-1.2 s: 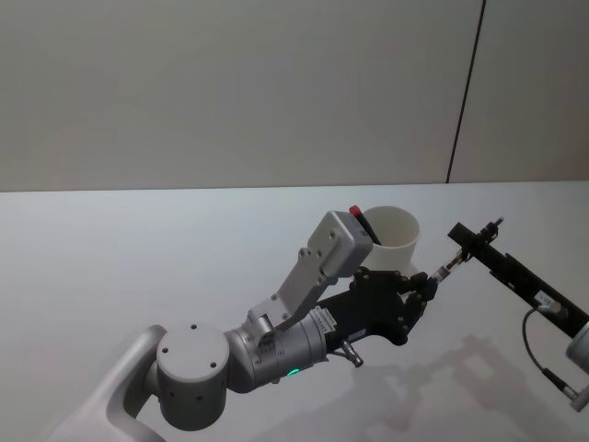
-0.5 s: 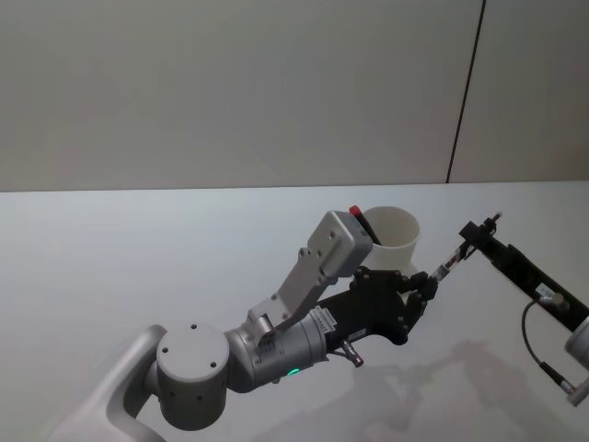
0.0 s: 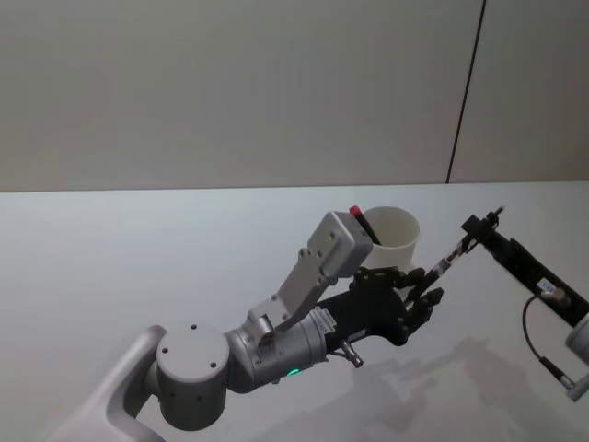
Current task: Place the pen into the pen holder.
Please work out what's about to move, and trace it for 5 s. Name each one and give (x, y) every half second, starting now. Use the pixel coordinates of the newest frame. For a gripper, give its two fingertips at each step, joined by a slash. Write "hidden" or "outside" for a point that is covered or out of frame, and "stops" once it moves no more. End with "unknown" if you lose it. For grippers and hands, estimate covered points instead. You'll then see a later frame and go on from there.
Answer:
black pen with clear barrel: (454, 256) (457, 251) (469, 233) (476, 207) (464, 187) (452, 167) (433, 166) (416, 173) (405, 186) (393, 254) (391, 258)
robot's left gripper: (421, 283)/(434, 297) (413, 271)/(446, 309) (407, 266)/(451, 315) stops
robot's right gripper: (470, 224)/(474, 227) (471, 220)/(474, 223) (483, 203)/(488, 204) (492, 171)/(498, 171) (482, 140)/(487, 139) (459, 134)/(464, 132) (434, 138)/(439, 137) (417, 146)/(422, 144) (402, 160)/(408, 158) (384, 171)/(404, 163) (386, 166)/(421, 154)

